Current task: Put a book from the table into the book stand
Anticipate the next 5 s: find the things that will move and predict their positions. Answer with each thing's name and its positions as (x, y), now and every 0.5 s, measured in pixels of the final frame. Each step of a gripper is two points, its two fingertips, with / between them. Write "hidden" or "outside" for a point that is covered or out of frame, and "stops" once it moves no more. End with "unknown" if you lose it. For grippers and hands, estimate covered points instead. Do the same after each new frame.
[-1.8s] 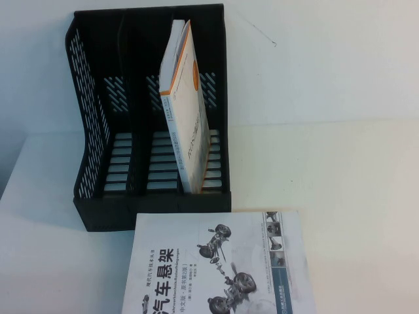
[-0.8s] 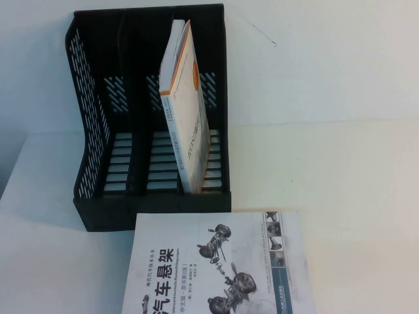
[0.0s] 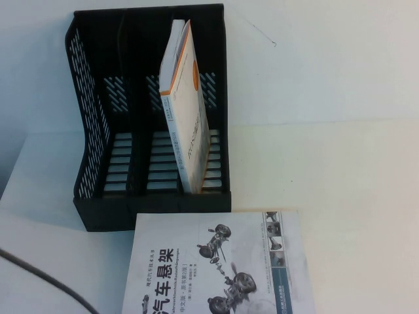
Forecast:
white car suspension book: (218, 270) (218, 270) (218, 270) (204, 271) (191, 268) stops
left gripper: outside (60, 252)/(60, 264) (24, 225)/(33, 272) (13, 237)/(28, 296) (15, 245)/(29, 298) (20, 256)/(36, 288) (56, 257)/(62, 282) (91, 258)/(89, 276) (115, 259)/(105, 274) (121, 258)/(105, 280) (127, 257)/(105, 285)
right gripper: outside (390, 222)/(392, 234) (321, 260)/(331, 273) (283, 264)/(295, 275) (269, 254)/(282, 265) (334, 187)/(333, 203) outside outside outside outside (360, 249)/(362, 260)

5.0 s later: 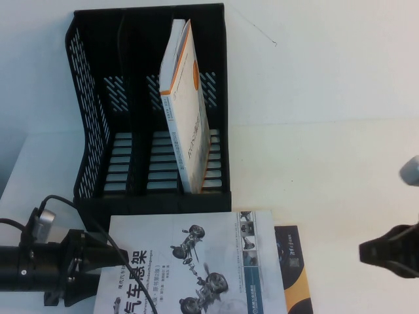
white car suspension book: (191, 271) (191, 271) (189, 270) (187, 269) (185, 268) (169, 260) (149, 249) (115, 210) (85, 189) (64, 141) (57, 97)
left gripper: (127, 257)/(105, 285) (128, 260)/(106, 283) (127, 261)/(107, 280) (126, 262)/(108, 276) (125, 263)/(110, 273) (114, 250)/(102, 259) (100, 234)/(92, 243) (72, 196)/(63, 204) (41, 172)/(33, 180) (20, 145)/(12, 154) outside
right gripper: (360, 249)/(362, 260) (295, 259)/(299, 274) (276, 255)/(282, 269) (270, 247)/(277, 259) (264, 238)/(271, 250) (293, 225)/(304, 240) (331, 211)/(346, 229) (335, 213)/(349, 233) stops

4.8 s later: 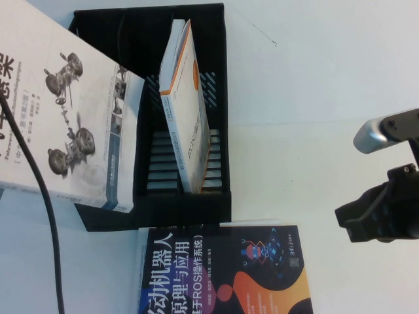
white car suspension book: (54, 105) (60, 85) (79, 92) (105, 99) (102, 105) (108, 95) (130, 106) (155, 111) (166, 112) stops
white book with orange trim: (185, 107) (185, 107) (185, 107) (185, 107) (185, 107) (185, 107) (185, 107) (190, 106) (205, 104) (209, 105) (209, 105)
left gripper: outside outside (44, 51)/(36, 56) (86, 60)/(75, 63) (84, 71)/(74, 73) (94, 65)/(83, 65) (111, 53)/(107, 35) (90, 22)/(83, 28) outside outside outside
right gripper: (336, 216)/(350, 236) (336, 216)/(350, 236) (333, 220)/(346, 239) (333, 220)/(346, 239) (333, 221)/(346, 239) (333, 221)/(346, 239) (333, 221)/(346, 239) (388, 196)/(391, 226) outside outside outside

